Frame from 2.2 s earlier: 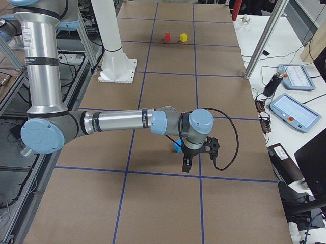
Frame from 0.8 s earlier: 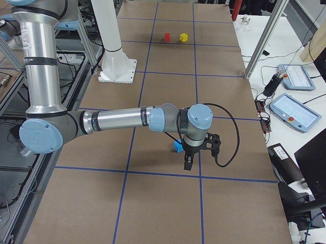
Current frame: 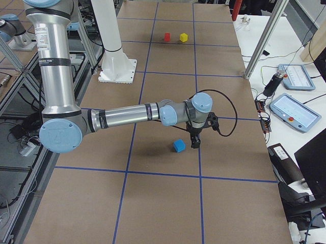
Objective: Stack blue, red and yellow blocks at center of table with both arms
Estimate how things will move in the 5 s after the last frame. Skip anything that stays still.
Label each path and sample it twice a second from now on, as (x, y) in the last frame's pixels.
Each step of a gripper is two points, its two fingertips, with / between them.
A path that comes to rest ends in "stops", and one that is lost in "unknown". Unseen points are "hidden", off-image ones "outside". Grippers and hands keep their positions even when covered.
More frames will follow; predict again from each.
blue block: (179, 145) (179, 145) (179, 145) (179, 145) (179, 145) (179, 145) (183, 140) (194, 123) (199, 105) (195, 88) (191, 70)
robot's right gripper: (189, 132)/(193, 147) (180, 130)/(187, 143) (176, 135)/(183, 147) (175, 139)/(183, 151) (177, 139)/(185, 151) (177, 138)/(184, 150) (179, 140)/(183, 147) (192, 125)/(197, 132) (202, 84)/(205, 90) (197, 67)/(198, 71) (191, 67)/(191, 72)

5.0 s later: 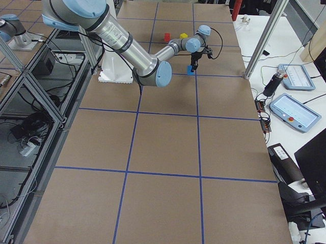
robot's left gripper: outside outside outside outside (181, 6)/(182, 10) (171, 23)/(172, 28) (171, 30)/(171, 35) (170, 31)/(171, 37) (170, 30)/(170, 36) (169, 32)/(168, 37) (168, 32)/(167, 38)
robot's right gripper: (191, 67)/(191, 72) (188, 67)/(189, 71) (188, 67)/(188, 73) (194, 57)/(195, 66) (205, 60)/(205, 70) (206, 77)/(207, 87) (206, 80)/(207, 90) (206, 80)/(207, 91) (205, 81)/(207, 91) stops

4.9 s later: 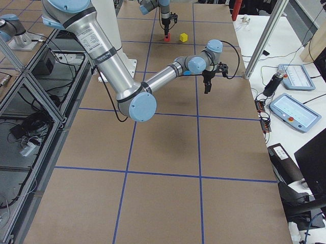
red block: (167, 37) (167, 37) (168, 38) (175, 44) (182, 49) (186, 53) hidden hidden hidden hidden hidden
robot's left gripper: (168, 32)/(167, 38) (168, 33)/(167, 39) (168, 35)/(167, 38) (169, 34)/(168, 37) (179, 41)/(179, 45) (190, 54)/(190, 59) (192, 60)/(192, 64) (189, 63)/(190, 67) (189, 63)/(189, 67) (188, 62)/(188, 68) (188, 59)/(188, 66)

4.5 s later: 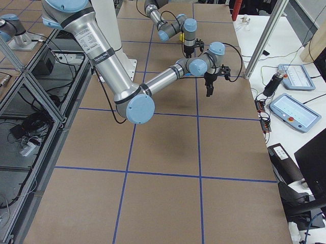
robot's left gripper: (188, 63)/(188, 68) (188, 60)/(188, 67) (193, 39)/(193, 46) (188, 25)/(190, 32) (188, 31)/(191, 36) (187, 32)/(191, 37) (186, 32)/(189, 37) (183, 34)/(187, 40) (181, 34)/(183, 40) (179, 35)/(181, 38) (179, 31)/(181, 35)

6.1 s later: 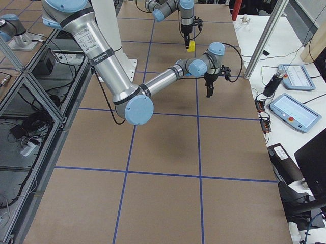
yellow block: (191, 46) (191, 52) (191, 56) (191, 57) (190, 58) stops
robot's left gripper: (187, 44)/(187, 48) (187, 52)/(188, 57) (187, 55)/(187, 60) (186, 56)/(186, 61) (185, 56)/(186, 61) (185, 56)/(186, 61) (185, 53)/(186, 61) (190, 36)/(190, 43) (196, 8)/(195, 14) outside outside
robot's right gripper: (207, 86)/(208, 96) (207, 86)/(208, 96) (207, 86)/(208, 96) (207, 86)/(208, 96) (207, 86)/(209, 97) (207, 86)/(209, 96) (208, 86)/(209, 97) (214, 89)/(216, 101) (214, 118)/(218, 132) (209, 150)/(211, 166) (205, 151)/(203, 168)

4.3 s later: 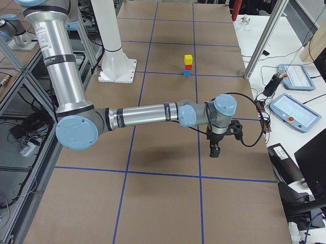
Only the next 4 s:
robot's left gripper: outside/(199, 1) outside outside stops
robot's right gripper: (209, 139)/(212, 155) (208, 154)/(208, 171) (200, 151)/(198, 168) (199, 151)/(196, 168) (199, 157)/(195, 174) (194, 159)/(191, 177) (192, 158)/(189, 177) (193, 157)/(191, 175) (193, 156)/(192, 175)

